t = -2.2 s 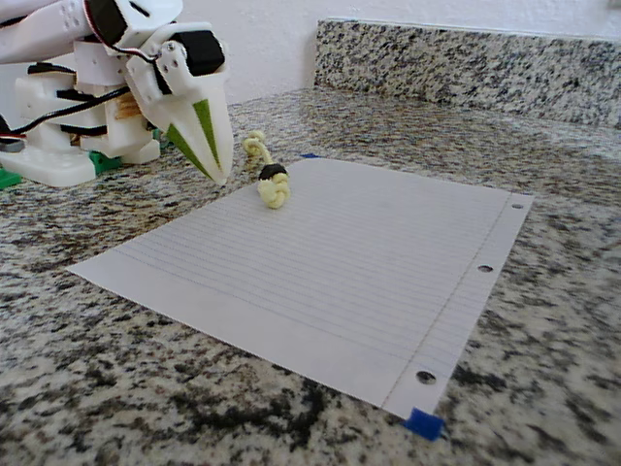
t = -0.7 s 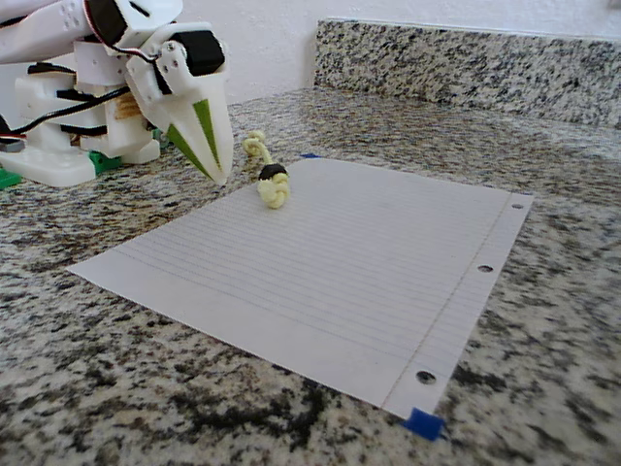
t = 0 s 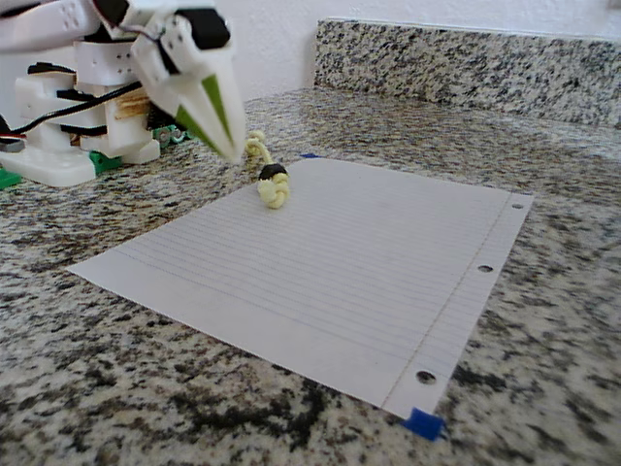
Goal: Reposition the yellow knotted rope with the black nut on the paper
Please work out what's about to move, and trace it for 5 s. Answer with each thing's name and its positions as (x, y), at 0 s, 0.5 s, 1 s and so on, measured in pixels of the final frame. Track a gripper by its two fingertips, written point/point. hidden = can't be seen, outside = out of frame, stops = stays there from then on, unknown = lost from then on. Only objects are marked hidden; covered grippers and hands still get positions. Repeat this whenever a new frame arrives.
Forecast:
yellow knotted rope with black nut: (269, 175) (269, 175) (269, 175) (270, 175) (269, 174) (268, 172) (266, 170) (239, 169) (194, 170) (148, 170) (153, 182)
white gripper with green markings: (234, 163)/(240, 161) (255, 150)/(266, 145) (256, 168)/(278, 164) (258, 186)/(290, 183) (258, 194)/(291, 193) (258, 196)/(285, 195) (258, 198)/(279, 197) outside outside outside (250, 12)/(256, 0)

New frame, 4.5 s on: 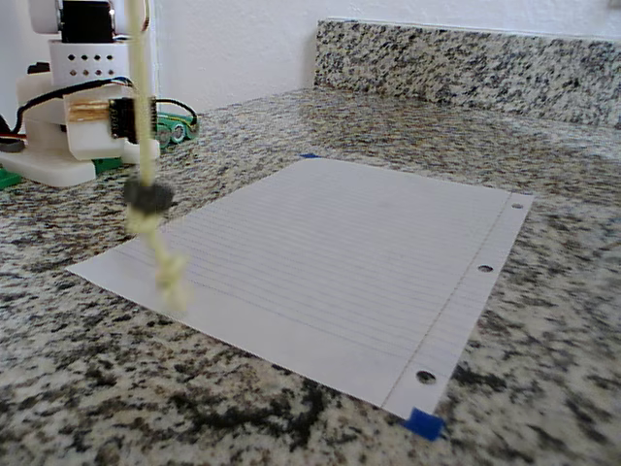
yellow knotted rope with black nut: (148, 170) (153, 182) (207, 189) (256, 184) (279, 175) (284, 188) (289, 201) (294, 214) stops
white gripper with green markings: outside (250, 12)/(256, 0) (288, 61)/(292, 38) (321, 92)/(322, 63) (335, 89)/(333, 61) (318, 112)/(336, 90) (302, 135)/(339, 118) (285, 158)/(342, 147) (269, 197)/(324, 187) (253, 236)/(306, 227) (240, 268)/(289, 259)

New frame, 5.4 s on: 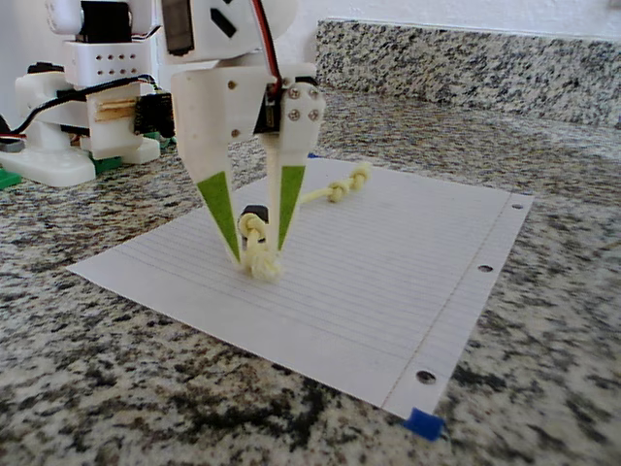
yellow knotted rope with black nut: (286, 215) (255, 192) (224, 170) (127, 134) (165, 129) (179, 137) (152, 146) (125, 155) (195, 168) (250, 182) (247, 196)
white gripper with green markings: (244, 270)/(275, 258) outside outside outside outside outside outside outside outside (314, 68)/(318, 57) (303, 91)/(311, 80)

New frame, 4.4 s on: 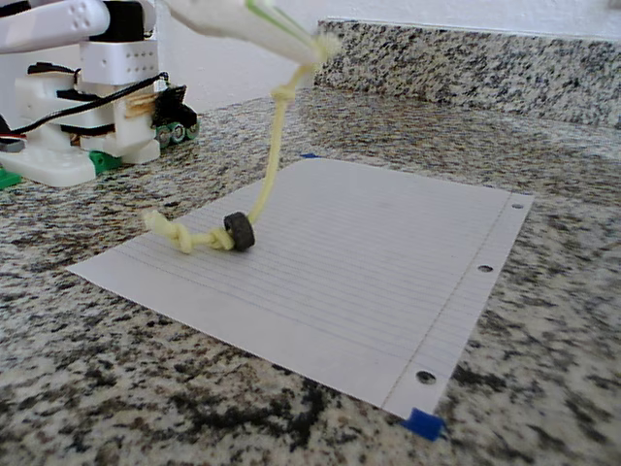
yellow knotted rope with black nut: (250, 179) (248, 193) (245, 208) (244, 214) stops
white gripper with green markings: (316, 63)/(319, 52) (305, 87)/(313, 75) (294, 110)/(306, 99) (254, 132)/(266, 123) (212, 145)/(220, 139) (230, 134)/(238, 132) (226, 161)/(233, 158) (223, 182)/(229, 180) stops

